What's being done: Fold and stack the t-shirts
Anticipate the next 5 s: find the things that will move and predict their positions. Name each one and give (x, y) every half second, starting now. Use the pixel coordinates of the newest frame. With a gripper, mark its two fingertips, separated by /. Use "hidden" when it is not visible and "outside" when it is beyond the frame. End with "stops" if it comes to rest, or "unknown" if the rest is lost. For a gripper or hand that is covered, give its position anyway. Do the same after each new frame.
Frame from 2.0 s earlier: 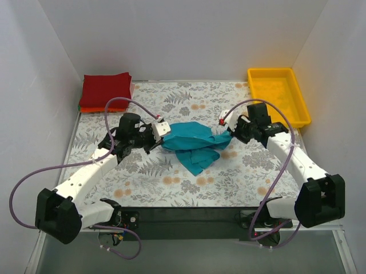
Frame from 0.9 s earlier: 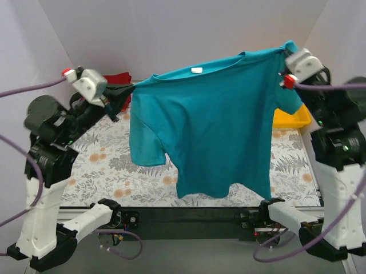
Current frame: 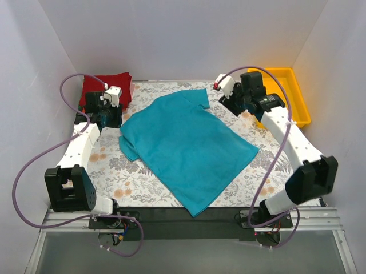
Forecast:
teal t-shirt: (188, 146) (188, 146) (189, 141) (189, 138) (189, 138) (189, 145) (188, 145) (188, 145) (184, 148) stops
robot's left gripper: (122, 123)/(126, 120) (130, 145)/(132, 144) (129, 171)/(131, 171) (143, 157)/(145, 158) (137, 167)/(139, 167) (161, 197)/(163, 199) (147, 149)/(150, 149) (134, 178)/(136, 178) (139, 153)/(145, 153) (152, 97)/(158, 94) (155, 96)/(161, 92)
robot's right gripper: (229, 108)/(235, 98) (232, 149)/(234, 146) (238, 138)/(239, 136) (238, 120)/(241, 117) (236, 147)/(238, 145) (237, 143)/(240, 140) (240, 149)/(243, 147) (237, 144)/(239, 141) (233, 121)/(239, 116) (236, 109)/(242, 107) (236, 108)/(243, 106)

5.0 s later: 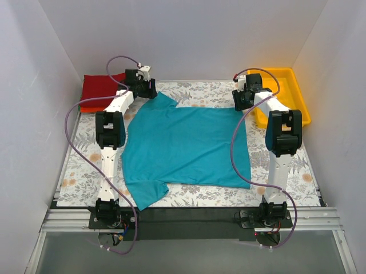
teal t-shirt: (183, 148) (183, 148) (183, 148) (183, 148) (183, 148) (183, 149) (183, 153) (184, 156) stops
robot's left gripper: (154, 95)/(160, 91) (161, 94)/(167, 92) (164, 93)/(168, 92) (167, 92)/(167, 92) (164, 92)/(164, 92) (159, 93)/(159, 93) (150, 104)/(150, 104) (148, 133)/(148, 133) (148, 146)/(148, 146) (152, 137)/(157, 136) (166, 145)/(168, 144)
robot's right gripper: (236, 108)/(243, 106) (236, 109)/(243, 108) (236, 108)/(243, 107) (238, 107)/(238, 107) (237, 102)/(237, 102) (238, 106)/(238, 106) (241, 110)/(241, 110) (241, 120)/(241, 120) (240, 131)/(241, 130) (239, 129)/(243, 126) (237, 134)/(239, 133)

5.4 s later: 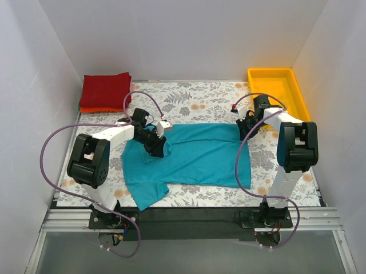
robot's left gripper: (163, 157)/(166, 157) (147, 137)/(152, 136) (134, 129)/(141, 125) (139, 133)/(143, 129) (139, 124)/(139, 124) (135, 124)/(137, 122) (139, 133)/(143, 131) (147, 155)/(152, 153) (150, 154)/(153, 152) (151, 154)/(151, 154) (150, 159)/(150, 159)
robot's right gripper: (241, 139)/(241, 139) (242, 135)/(244, 133) (238, 141)/(241, 137) (238, 142)/(241, 138) (241, 142)/(241, 142) (241, 145)/(242, 142) (235, 139)/(238, 135) (232, 137)/(234, 134) stops

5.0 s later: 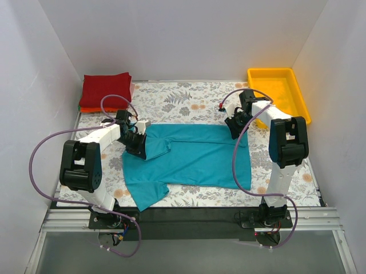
teal t-shirt: (184, 159) (184, 160) (183, 153) (181, 147) (181, 147) (181, 147) (181, 147) (181, 149) (183, 147) (184, 142) (184, 139)
robot's left gripper: (150, 159)/(150, 159) (148, 139)/(151, 137) (143, 132)/(144, 130) (137, 129)/(144, 125) (133, 170)/(139, 170) (131, 175)/(138, 176) (133, 183)/(140, 186) (136, 187)/(136, 187) (138, 170)/(138, 170) (138, 153)/(138, 153) (138, 145)/(138, 145)
robot's right gripper: (233, 138)/(235, 136) (234, 137)/(236, 135) (232, 128)/(235, 125) (231, 118)/(239, 109) (242, 176)/(245, 168) (243, 174)/(246, 167) (245, 172)/(246, 170) (248, 169)/(248, 169) (250, 163)/(250, 163) (248, 146)/(248, 146) (245, 139)/(245, 139)

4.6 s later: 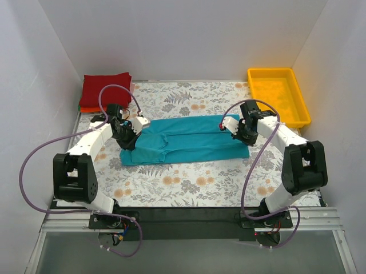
robot's left gripper: (138, 152)/(138, 152) (138, 144)/(138, 144) (138, 142)/(139, 142) (136, 143)/(141, 141) (137, 151)/(142, 147) (136, 152)/(144, 146) (136, 152)/(144, 146) (136, 152)/(144, 146) (138, 151)/(145, 146) (139, 154)/(145, 148) (143, 149)/(144, 148)
robot's right gripper: (247, 143)/(247, 143) (245, 138)/(245, 138) (243, 140)/(245, 134) (235, 131)/(240, 124) (239, 140)/(246, 135) (241, 146)/(248, 144) (245, 146)/(250, 144) (246, 148)/(246, 148) (244, 154)/(251, 153) (233, 139)/(237, 137) (227, 143)/(231, 141)

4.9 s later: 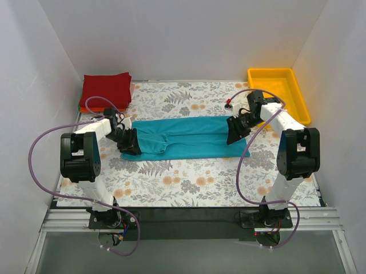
teal t-shirt: (185, 138) (185, 138) (185, 138) (185, 138) (185, 138) (185, 138) (186, 140) (191, 145) (193, 149) (192, 145) (191, 142)
robot's left gripper: (141, 154)/(145, 150) (145, 135)/(145, 135) (148, 123)/(149, 120) (149, 132)/(149, 132) (165, 132)/(165, 132) (159, 135)/(161, 132) (148, 145)/(150, 143) (147, 142)/(149, 141) (161, 106)/(164, 104) (165, 119)/(167, 117) (167, 134)/(169, 132)
robot's right gripper: (227, 143)/(231, 141) (228, 146)/(232, 143) (230, 148)/(233, 146) (231, 150)/(234, 148) (234, 158)/(236, 157) (231, 159)/(234, 157) (223, 123)/(225, 121) (227, 138)/(229, 137) (206, 182)/(207, 180) (203, 159)/(205, 156) (212, 168)/(213, 166)

